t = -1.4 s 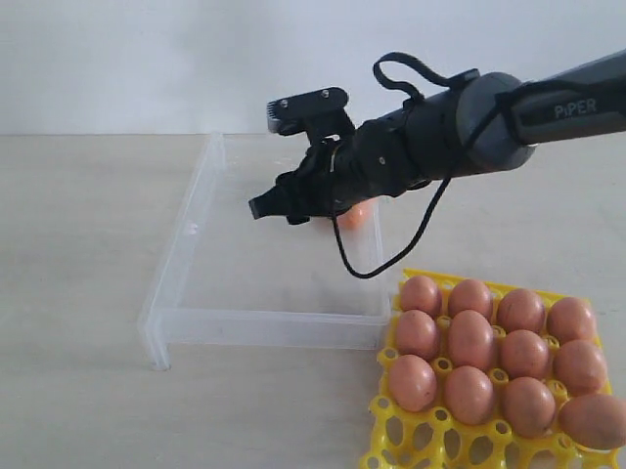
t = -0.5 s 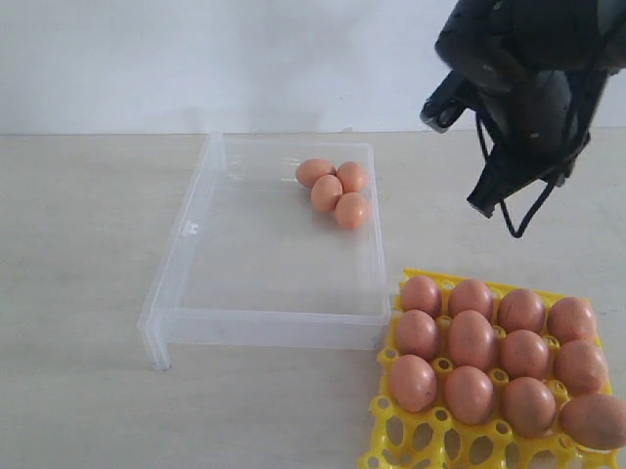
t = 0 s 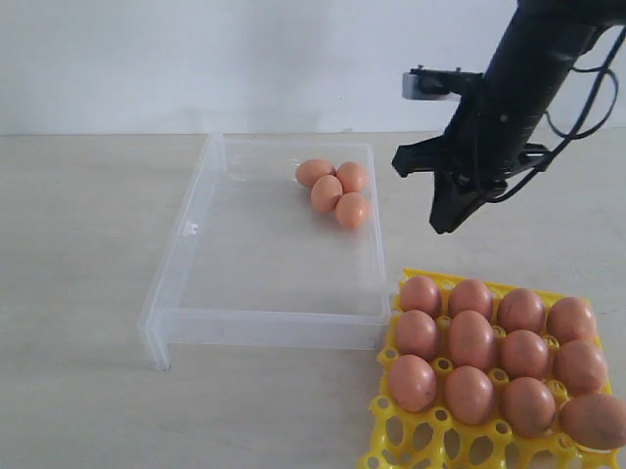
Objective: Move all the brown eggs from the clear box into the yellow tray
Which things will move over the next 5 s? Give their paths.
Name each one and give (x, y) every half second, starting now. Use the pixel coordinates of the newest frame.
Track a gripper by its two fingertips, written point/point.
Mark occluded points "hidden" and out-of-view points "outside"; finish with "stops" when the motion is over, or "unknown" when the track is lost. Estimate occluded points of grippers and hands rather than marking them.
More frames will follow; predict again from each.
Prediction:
brown egg: (327, 193) (325, 195) (323, 197) (321, 198) (321, 198) (303, 185) (341, 270) (387, 362) (405, 406) (398, 419) (398, 423)
brown egg: (315, 173) (310, 172) (306, 171) (302, 170) (303, 168) hidden hidden (320, 203) stops
robot's right gripper: (437, 226)/(437, 226) (303, 177)/(324, 157) (297, 182)/(327, 175) (299, 196)/(328, 190) (300, 195)/(327, 190) (271, 196)/(303, 187) (312, 247)/(357, 229) (405, 395)/(451, 368) (381, 435)/(423, 400) (381, 450)/(421, 415) (373, 466)/(428, 417)

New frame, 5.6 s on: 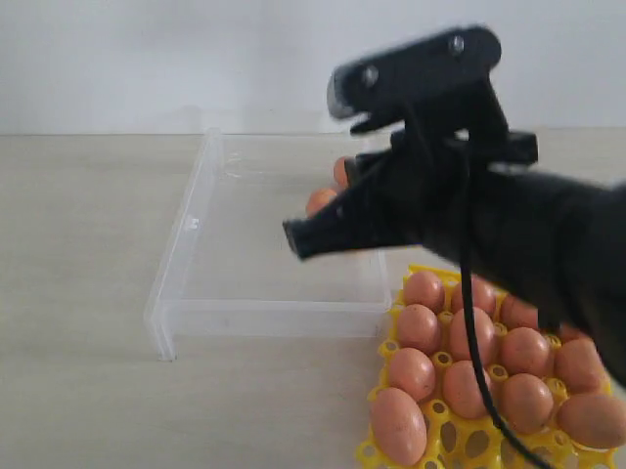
robot's right gripper: (353, 159)/(354, 158) (367, 191)/(368, 190) outside outside (515, 73)/(516, 73) (339, 144)/(340, 144) (278, 190)/(312, 171) (313, 184)/(350, 184) (315, 186)/(352, 186) (302, 194)/(336, 185) (303, 216)/(338, 208)

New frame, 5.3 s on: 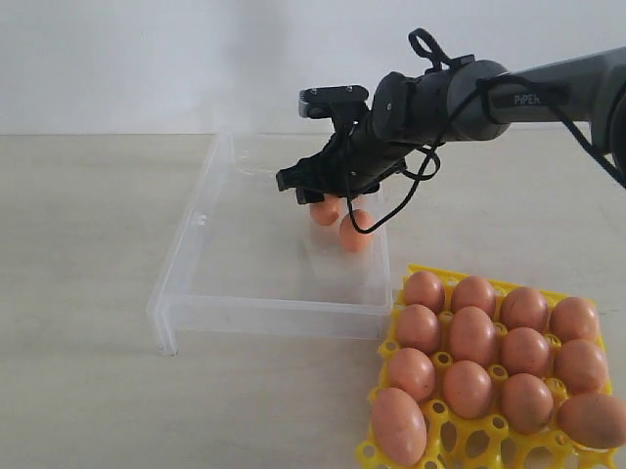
brown egg: (325, 207) (365, 206) (405, 206) (447, 243) (476, 372) (474, 405) (462, 434) (457, 442) (461, 442) stops
robot's right gripper: (301, 197)/(336, 191) (306, 212)/(334, 207) (303, 179)/(333, 175) (415, 245)/(457, 233) (435, 376)/(474, 349) (436, 412)/(472, 380) (429, 453)/(461, 412) (426, 466)/(457, 424) (425, 437)/(470, 388) (364, 59)/(366, 57) outside

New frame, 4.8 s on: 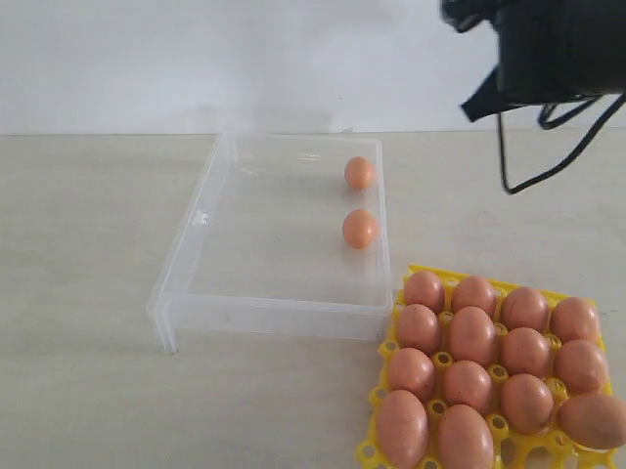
robot's right gripper: (562, 63)/(563, 63) outside (528, 222)/(528, 222) (533, 434)/(533, 434) (475, 446)/(475, 446) (469, 459)/(469, 459) (463, 463)/(463, 463) (352, 141)/(352, 141) (311, 255)/(311, 255) (284, 215)/(325, 198) (314, 207)/(357, 201)

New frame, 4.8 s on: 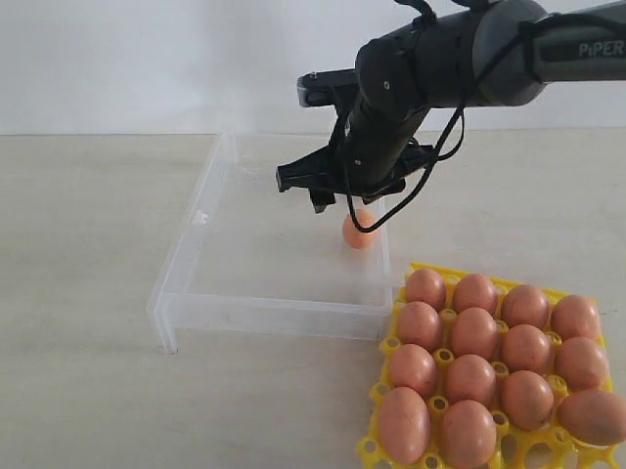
brown egg: (359, 229) (359, 217) (359, 212) (362, 215) (368, 225) (375, 237) (376, 240) (363, 205) (397, 215) (460, 288) (510, 386)
clear plastic box: (281, 239) (281, 239) (281, 239) (284, 239) (294, 238) (305, 236) stops
robot's right gripper: (318, 205)/(361, 197) (320, 221)/(362, 218) (300, 187)/(340, 187) (333, 196)/(369, 184) (343, 218)/(376, 199) (346, 232)/(378, 213) (351, 242)/(377, 228) (351, 238)/(377, 224) (323, 118)/(360, 110) (447, 320)/(487, 306) (483, 411)/(522, 389)

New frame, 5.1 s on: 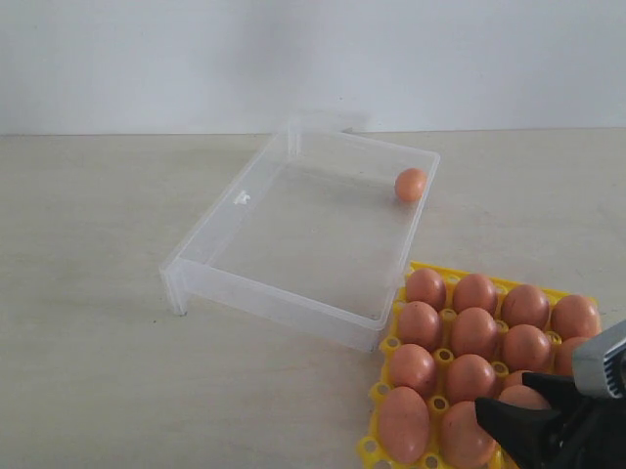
brown egg: (523, 412) (525, 412) (529, 453) stops
robot's right gripper: (483, 410)/(522, 386) (483, 409)/(522, 386) (486, 406)/(532, 382) (499, 312)/(523, 305) (506, 80)/(508, 79) (457, 17)/(458, 17) outside outside outside (590, 72)/(590, 72) (440, 156)/(443, 154)

